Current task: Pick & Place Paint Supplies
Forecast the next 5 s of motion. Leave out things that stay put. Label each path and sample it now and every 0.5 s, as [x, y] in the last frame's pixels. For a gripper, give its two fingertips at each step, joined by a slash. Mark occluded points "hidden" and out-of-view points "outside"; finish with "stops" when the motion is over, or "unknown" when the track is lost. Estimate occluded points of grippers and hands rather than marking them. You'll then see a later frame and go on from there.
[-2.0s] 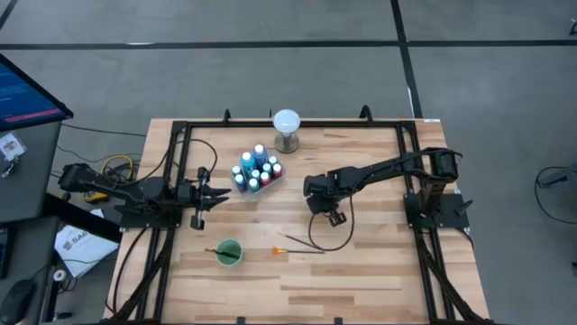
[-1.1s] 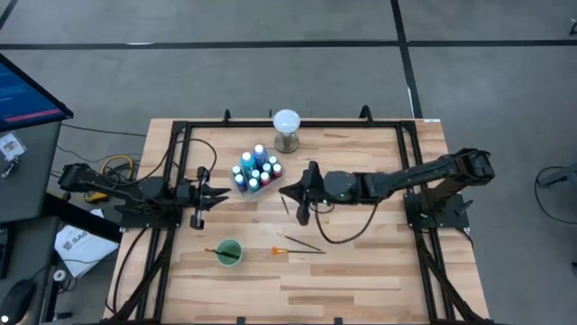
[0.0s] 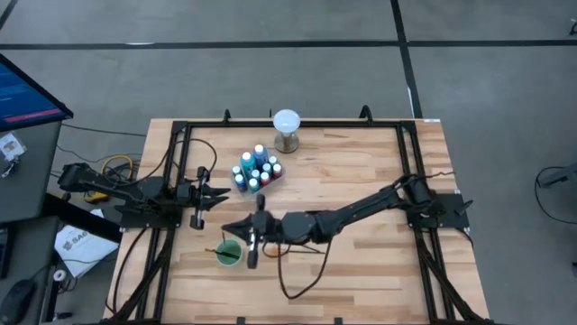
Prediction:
thin dark paintbrush: [224, 236] [230, 246] stops
small-tipped black paintbrush: [300, 242] [300, 242] [300, 242] [300, 242] [300, 242] [300, 242] [300, 243] [301, 242] [299, 235] [275, 229] [240, 234]
robot's right gripper: [223, 224]/[223, 224] [228, 238]/[228, 238] [229, 241]/[230, 237] [243, 233]/[247, 220] [277, 226]/[283, 215] [275, 242]/[280, 231] [276, 242]/[280, 232] [282, 236]/[282, 235] [282, 231]/[282, 231] [256, 213]/[256, 213] [227, 225]/[227, 225]

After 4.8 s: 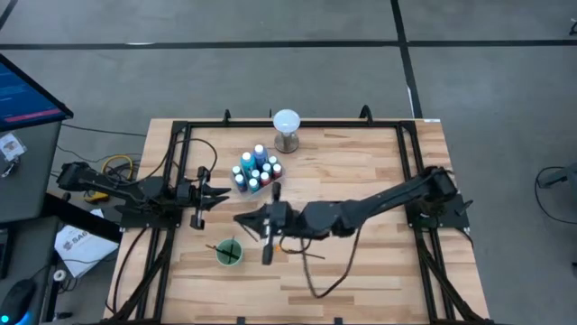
small-tipped black paintbrush: [246, 230] [231, 239] [225, 245] [225, 249] stops
orange fan paintbrush: [298, 252] [298, 252] [298, 252] [298, 252] [298, 252] [298, 252] [298, 252] [298, 252] [297, 253] [293, 252] [267, 239]
robot's right gripper: [235, 215]/[235, 215] [221, 229]/[221, 229] [216, 233]/[216, 233] [216, 236]/[216, 236] [216, 239]/[216, 239] [220, 252]/[219, 241] [261, 238]/[263, 227] [269, 256]/[273, 241] [276, 252]/[279, 241] [280, 243]/[280, 243] [249, 218]/[249, 218]

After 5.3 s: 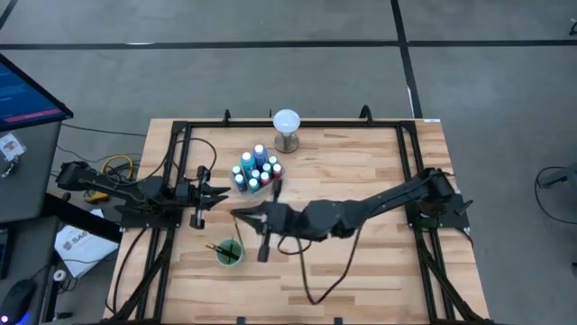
orange fan paintbrush: [237, 228] [229, 230] [222, 233] [221, 239] [221, 245] [221, 250] stops
robot's right gripper: [233, 210]/[233, 210] [214, 224]/[214, 224] [212, 223]/[212, 223] [214, 231]/[214, 231] [214, 235]/[214, 233] [221, 245]/[220, 235] [315, 217]/[310, 203] [406, 195]/[402, 188] [411, 201]/[411, 201] [384, 220]/[384, 220] [369, 215]/[369, 215]

